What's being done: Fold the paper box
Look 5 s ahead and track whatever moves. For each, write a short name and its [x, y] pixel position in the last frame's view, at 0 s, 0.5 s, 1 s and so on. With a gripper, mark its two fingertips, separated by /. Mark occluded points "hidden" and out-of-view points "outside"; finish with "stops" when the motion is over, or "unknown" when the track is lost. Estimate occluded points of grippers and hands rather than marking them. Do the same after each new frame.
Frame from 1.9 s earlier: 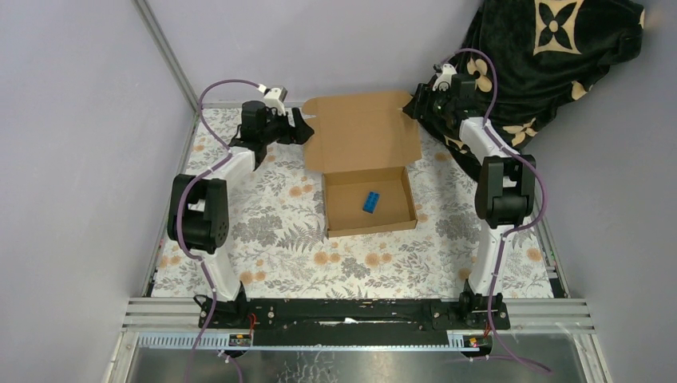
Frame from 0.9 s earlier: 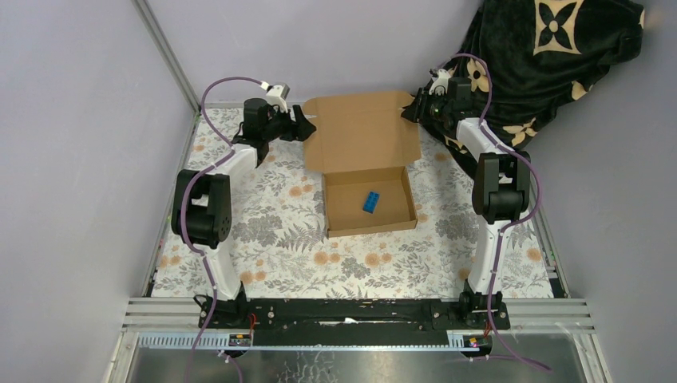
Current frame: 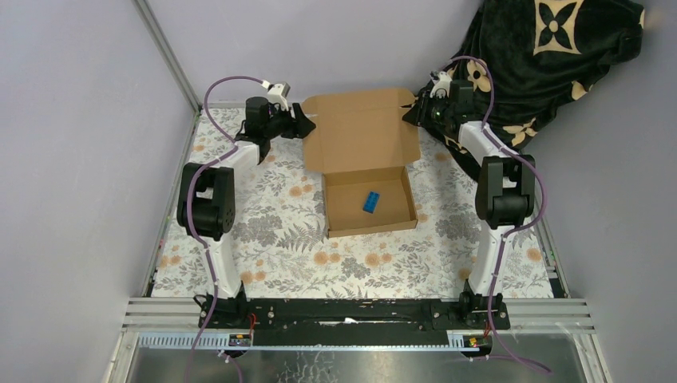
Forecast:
brown cardboard box: [364, 159] [364, 159] [367, 160] [364, 163] [365, 171] [365, 176] [364, 179] stops
blue toy brick: [370, 202] [370, 202] [370, 203] [369, 206] [368, 214] [368, 218] [369, 221] stops
robot's left gripper: [299, 120]/[312, 122] [301, 118]/[309, 119] [311, 113]/[318, 115] [310, 129]/[317, 131] [318, 134]/[323, 136] [317, 151]/[321, 152] [310, 149]/[328, 153] [303, 152]/[322, 154] [311, 202]/[330, 204] [309, 216]/[325, 217] [312, 220]/[322, 221]
robot's right gripper: [403, 118]/[407, 117] [405, 120]/[408, 119] [407, 120]/[410, 120] [407, 125]/[409, 125] [411, 133]/[411, 133] [409, 142]/[409, 142] [410, 143]/[410, 143] [411, 144]/[411, 144] [414, 147]/[414, 147] stops

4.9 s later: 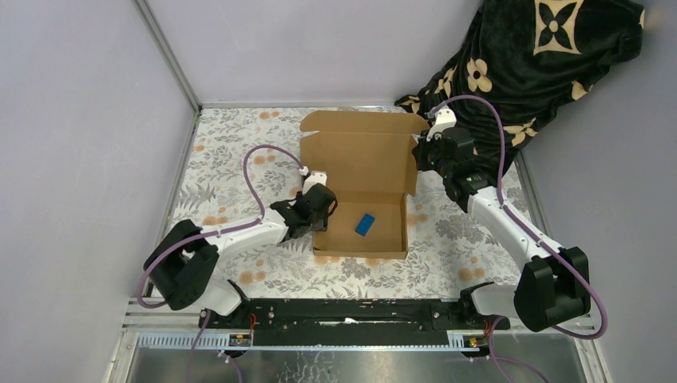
brown cardboard box: [361, 181] [361, 180] [361, 179] [365, 175] [368, 171] [370, 169] [370, 169] [367, 165] [357, 162] [355, 160] [353, 158]
blue toy brick: [365, 224] [363, 224] [363, 222] [366, 218] [369, 214] [371, 213] [371, 212] [369, 210] [363, 204] [360, 202] [358, 201]
robot's left gripper: [312, 219]/[323, 220] [316, 220]/[318, 220] [315, 218]/[315, 218] [318, 216]/[318, 216] [324, 211]/[324, 211] [326, 209]/[326, 209] [326, 209]/[326, 209] [323, 207]/[323, 207] [314, 208]/[316, 208] [306, 206]/[314, 206] [310, 204]/[310, 204]
robot's right gripper: [414, 150]/[414, 150] [414, 151]/[414, 151] [411, 157]/[422, 155] [411, 185]/[426, 185] [402, 209]/[415, 208] [386, 212]/[399, 209] [377, 228]/[391, 223] [379, 223]/[393, 218] [373, 216]/[388, 212] [371, 214]/[386, 210] [368, 213]/[383, 208]

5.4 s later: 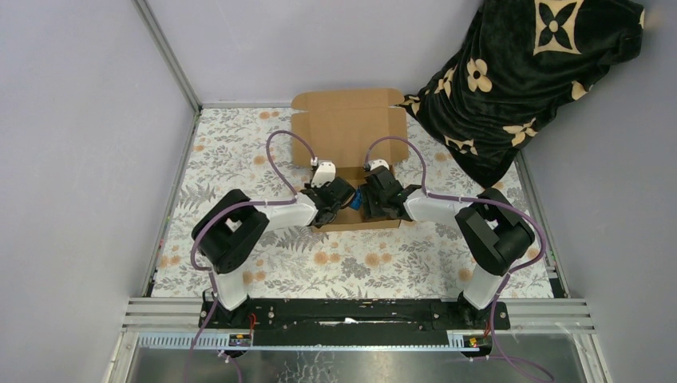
robot's left gripper: [310, 202]/[310, 202] [306, 202]/[311, 202] [297, 199]/[311, 199] [305, 199]/[308, 199] [308, 196]/[308, 196] [309, 196]/[309, 196] [299, 199]/[309, 200] [301, 190]/[311, 191] [301, 188]/[310, 188] [308, 182]/[309, 182] [298, 180]/[311, 181]

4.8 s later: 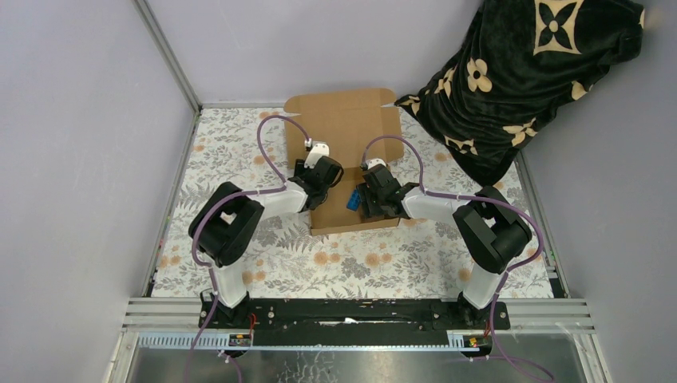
brown cardboard box: [347, 158] [347, 158] [347, 158] [347, 158] [347, 158] [348, 158] [349, 157] [349, 157] [351, 158] [357, 161] [361, 163]
robot's left gripper: [298, 181]/[311, 182] [298, 188]/[310, 189] [303, 196]/[309, 196] [300, 200]/[310, 200] [309, 203]/[309, 203] [308, 201]/[308, 201] [308, 200]/[308, 200] [309, 199]/[309, 199] [309, 198]/[310, 199] [304, 198]/[315, 200] [309, 188]/[323, 191]

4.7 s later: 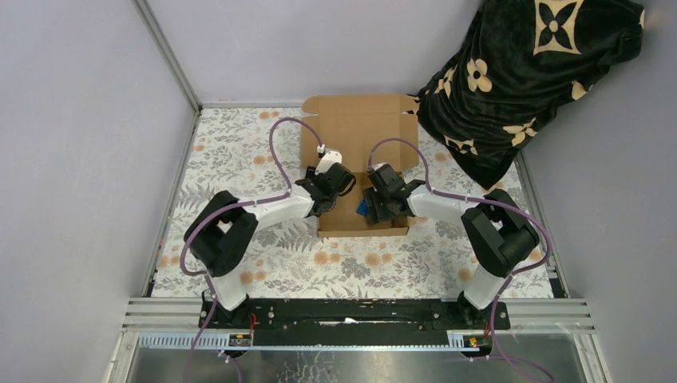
robot's left gripper: [308, 191]/[321, 193] [308, 183]/[323, 185] [290, 137]/[312, 136] [299, 129]/[319, 132] [291, 122]/[309, 124] [297, 125]/[313, 127] [300, 123]/[313, 124] [300, 120]/[313, 121] [303, 116]/[312, 117] stops
robot's right gripper: [374, 218]/[390, 213] [362, 205]/[381, 198] [409, 138]/[427, 137] [409, 128]/[424, 128] [407, 117]/[419, 116] [405, 115]/[415, 115] [404, 116]/[411, 116] [403, 116]/[410, 116] [403, 117]/[407, 117] [402, 118]/[404, 118] [398, 118]/[399, 117]

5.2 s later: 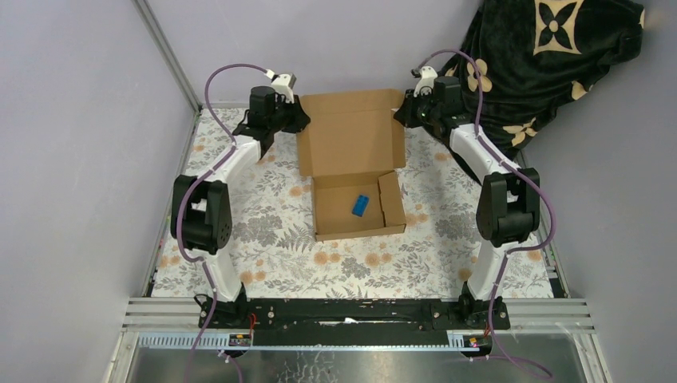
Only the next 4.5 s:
robot's left gripper: [306, 117]/[308, 117] [313, 122]/[316, 122] [310, 113]/[316, 114] [300, 115]/[315, 115] [288, 125]/[305, 122] [305, 161]/[321, 160] [317, 179]/[333, 180] [323, 185]/[338, 186] [329, 184]/[344, 186] [329, 188]/[344, 190]
robot's right gripper: [395, 116]/[396, 116] [399, 121]/[400, 121] [395, 120]/[401, 119] [394, 144]/[415, 142] [398, 188]/[417, 187] [391, 204]/[408, 201] [392, 204]/[404, 202] [399, 202]/[402, 201] [408, 199]/[410, 198] [409, 198]/[412, 197]

